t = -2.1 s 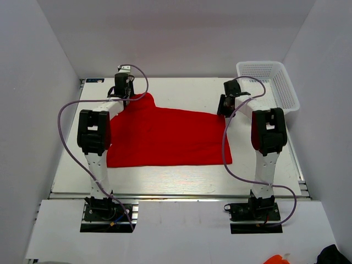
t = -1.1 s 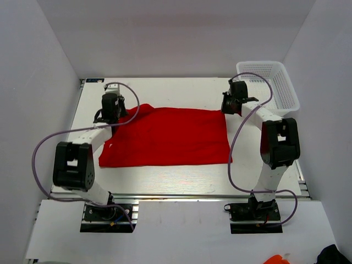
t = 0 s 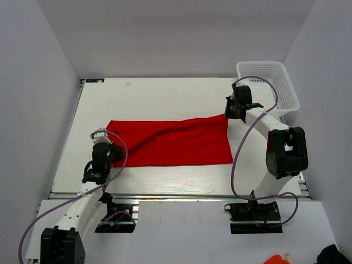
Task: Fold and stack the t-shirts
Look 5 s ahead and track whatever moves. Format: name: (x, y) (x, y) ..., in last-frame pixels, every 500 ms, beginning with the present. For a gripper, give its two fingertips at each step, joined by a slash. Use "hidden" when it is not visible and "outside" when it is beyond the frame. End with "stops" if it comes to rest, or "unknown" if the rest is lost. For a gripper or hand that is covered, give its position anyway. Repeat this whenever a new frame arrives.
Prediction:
red t-shirt: (169, 142) (167, 145) (167, 145) (166, 144) (164, 142) (163, 141) (163, 142) (162, 142) (162, 143) (161, 143) (162, 140)
robot's left gripper: (121, 147)/(121, 147) (107, 159)/(121, 148) (114, 141)/(129, 132) (126, 131)/(140, 124) (125, 128)/(139, 120) (125, 127)/(139, 120) (124, 128)/(138, 121) (123, 128)/(137, 121) (121, 128)/(136, 122) stops
robot's right gripper: (227, 115)/(227, 115) (228, 135)/(239, 138) (213, 126)/(225, 126) (182, 127)/(191, 121) (176, 138)/(184, 131) (179, 139)/(188, 131) (177, 132)/(186, 124) (182, 143)/(191, 135) (198, 141)/(212, 135) (213, 134)/(228, 133) (217, 133)/(220, 133)

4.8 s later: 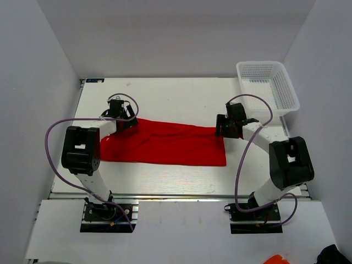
red t-shirt: (161, 143) (164, 134) (164, 124) (164, 121) (164, 122) (162, 122) (160, 121) stops
robot's left gripper: (120, 129)/(135, 123) (121, 120)/(136, 114) (144, 84)/(156, 83) (154, 79)/(164, 78) (141, 83)/(154, 81) (139, 98)/(152, 96) (155, 89)/(164, 88) (150, 77)/(161, 77) (124, 131)/(139, 127) (117, 142)/(133, 135) (117, 143)/(132, 136)
robot's right gripper: (216, 134)/(227, 135) (220, 137)/(220, 137) (216, 145)/(219, 145) (206, 138)/(213, 137) (191, 136)/(203, 134) (184, 147)/(196, 144) (176, 169)/(187, 163) (179, 152)/(192, 147) (192, 155)/(201, 154) (195, 156)/(195, 156) (186, 149)/(186, 149)

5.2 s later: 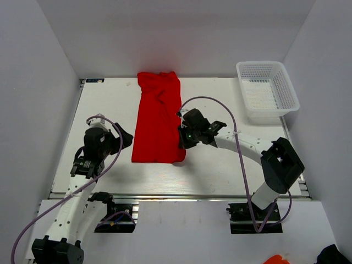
robot's left gripper: (116, 143)/(132, 136) (115, 144)/(131, 137) (114, 147)/(130, 140) (114, 148)/(130, 141) (119, 143)/(135, 137) (142, 147)/(154, 144) (150, 158)/(159, 158) (153, 161)/(154, 161) (153, 160)/(153, 160) (154, 162)/(154, 162) (143, 159)/(158, 159)
robot's right gripper: (179, 147)/(179, 147) (160, 148)/(160, 148) (151, 149)/(151, 149) (153, 161)/(156, 158) (142, 158)/(150, 148) (171, 160)/(180, 156) (168, 162)/(175, 161) (167, 161)/(171, 160) (172, 161)/(172, 161) (180, 166)/(180, 166) (178, 165)/(191, 162)

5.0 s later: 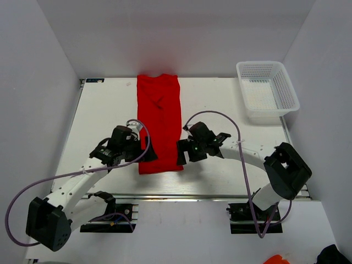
red t-shirt: (159, 124) (159, 124) (160, 125) (161, 128) (161, 129) (161, 129) (161, 129) (161, 128) (161, 123) (162, 115) (162, 109)
robot's left gripper: (142, 158)/(157, 157) (129, 175)/(146, 170) (138, 169)/(147, 167) (141, 172)/(149, 169) (144, 177)/(152, 174) (145, 183)/(150, 182) (139, 181)/(147, 179) (145, 177)/(145, 177) (148, 152)/(148, 152) (144, 120)/(144, 120) (142, 110)/(142, 110)
robot's right gripper: (177, 164)/(191, 160) (176, 164)/(187, 162) (181, 167)/(181, 167) (184, 172)/(184, 172) (184, 171)/(184, 171) (184, 171)/(184, 171) (184, 171)/(184, 171) (184, 171)/(184, 171) (176, 142)/(176, 142) (180, 115)/(180, 115) (180, 104)/(180, 104)

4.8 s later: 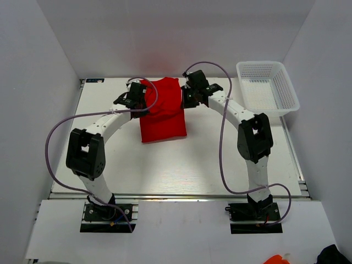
robot's left gripper: (143, 113)/(143, 113) (140, 108)/(141, 108) (133, 108)/(149, 103) (142, 127)/(156, 124) (152, 130)/(164, 129) (152, 132)/(164, 131) (152, 133)/(163, 133) (151, 133)/(163, 134) (150, 135)/(162, 136) (148, 138)/(160, 139) (148, 138)/(160, 139)
robot's right gripper: (181, 107)/(181, 107) (180, 103)/(180, 103) (176, 101)/(188, 98) (158, 123)/(167, 118) (156, 117)/(165, 113) (157, 123)/(166, 118) (156, 119)/(165, 116) (155, 97)/(164, 97) (159, 98)/(170, 96) (156, 120)/(164, 118) (150, 106)/(157, 108)

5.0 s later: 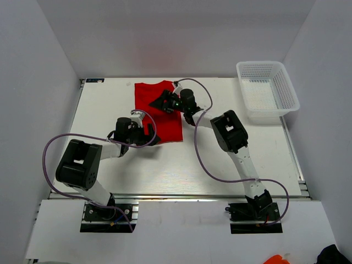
red t-shirt: (158, 113) (158, 114) (158, 114) (158, 114) (158, 114) (161, 119) (166, 131) (167, 134) (166, 133) (167, 129) (167, 127)
robot's left gripper: (148, 138)/(160, 139) (147, 130)/(160, 131) (129, 139)/(144, 135) (131, 148)/(144, 145) (138, 144)/(140, 144) (142, 145)/(142, 145) (148, 150)/(148, 150) (144, 137)/(144, 137) (140, 126)/(140, 126) (140, 115)/(140, 115) (142, 110)/(142, 110)
robot's right gripper: (150, 104)/(157, 107) (159, 96)/(170, 97) (179, 130)/(191, 129) (176, 139)/(187, 138) (180, 141)/(180, 141) (182, 144)/(182, 144) (191, 149)/(191, 149) (195, 140)/(195, 140) (194, 125)/(194, 125) (192, 110)/(192, 110) (190, 103)/(190, 103)

